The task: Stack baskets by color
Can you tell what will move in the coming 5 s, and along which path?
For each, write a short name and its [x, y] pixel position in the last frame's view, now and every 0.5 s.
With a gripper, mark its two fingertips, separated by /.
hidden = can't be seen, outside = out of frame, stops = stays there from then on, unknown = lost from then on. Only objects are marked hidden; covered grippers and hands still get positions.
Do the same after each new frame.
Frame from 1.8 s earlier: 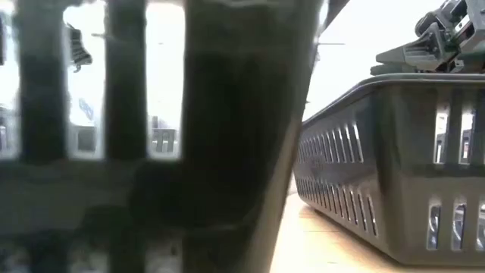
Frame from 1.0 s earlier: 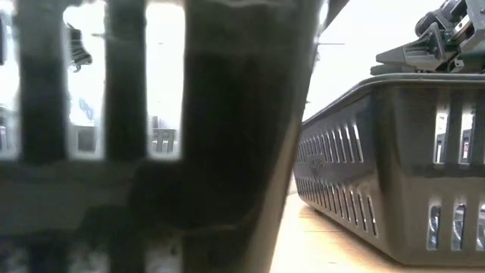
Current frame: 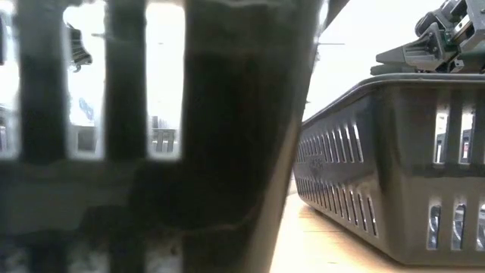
left gripper: [92, 58]/[89, 63] [89, 56]/[85, 60] [89, 55]/[86, 65] [95, 65]/[91, 81] [112, 80]/[95, 91] [135, 89]/[112, 98] [159, 99]/[129, 105] [171, 111]/[139, 114] [168, 114]/[141, 117] [163, 109]/[141, 111] [159, 101]/[140, 103]

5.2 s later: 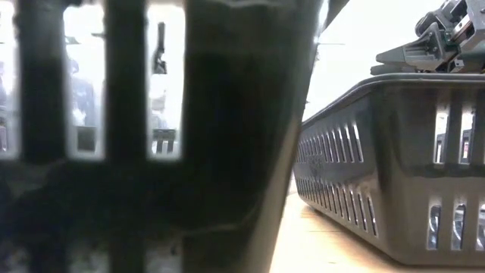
left gripper: [158, 99]/[140, 100] [145, 77]/[134, 80] [146, 82]/[135, 85] [151, 91]/[139, 94] [154, 104]/[142, 106] [155, 112]/[144, 114] [154, 113]/[144, 115] [156, 114]/[140, 115] [174, 110]/[130, 111] [141, 95]/[116, 98] [72, 88]/[53, 92]

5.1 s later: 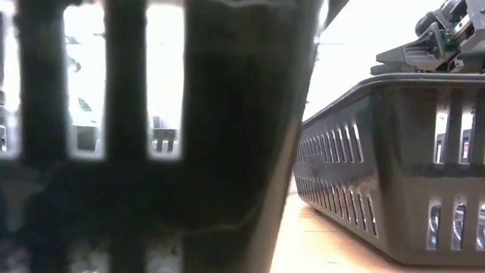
left gripper: [57, 87]/[38, 91] [47, 91]/[30, 95] [47, 91]/[30, 95] [47, 91]/[30, 95] [47, 91]/[30, 95] [49, 87]/[33, 91] [55, 76]/[39, 80] [130, 64]/[118, 68] [136, 69]/[124, 73] [136, 82]/[124, 85] [136, 96]/[124, 100]

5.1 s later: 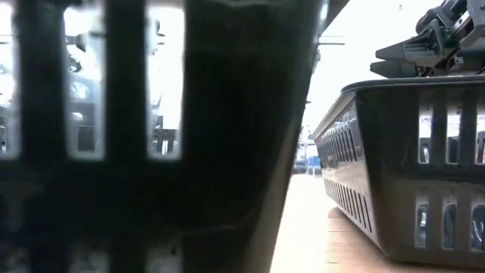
left gripper: [136, 99]/[124, 102] [138, 99]/[122, 102] [149, 85]/[123, 91] [167, 64]/[125, 72] [165, 34]/[125, 46] [124, 27]/[100, 34] [64, 28]/[48, 36] [81, 39]/[59, 47] [92, 66]/[72, 68] [94, 73]/[74, 69] [95, 75]/[74, 67]
right gripper: [376, 54]/[371, 67] [376, 54]/[371, 67] [376, 54]/[371, 67] [376, 54]/[371, 67] [376, 54]/[371, 67] [376, 54]/[371, 67] [376, 53]/[370, 66] [374, 42]/[369, 56] [375, 24]/[370, 41] [373, 53]/[366, 64] [370, 93]/[361, 95]

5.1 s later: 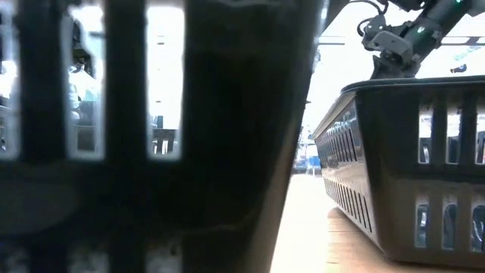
clear plastic basket: hidden hidden hidden hidden [355, 159] [356, 132] [358, 85] [355, 47] [332, 41] [310, 34] [292, 29]
right gripper: [369, 102]/[360, 102] [413, 118]/[401, 116] [407, 139]/[397, 132] [400, 159]/[393, 150] [396, 160]/[391, 153] [393, 137]/[390, 134] [390, 107]/[386, 107] [381, 82]/[378, 84] [353, 76]/[350, 79] [325, 71]/[322, 73] [294, 67]/[291, 70]

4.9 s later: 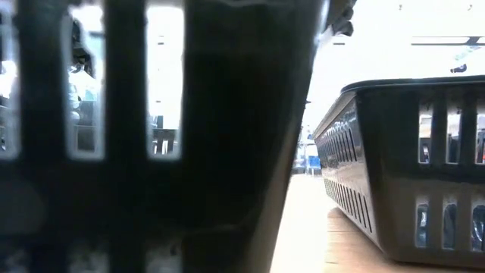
clear plastic basket: [292, 29] hidden hidden hidden hidden hidden [297, 165] [297, 170] stops
right gripper: [303, 67]/[299, 69] [267, 71]/[264, 74] [251, 83]/[247, 86] [246, 101]/[242, 104] [246, 118]/[242, 120] [252, 141]/[248, 143] [262, 160]/[255, 161] [268, 164]/[252, 164] [277, 163]/[254, 163] [278, 161]/[255, 161] [280, 161]/[258, 161]

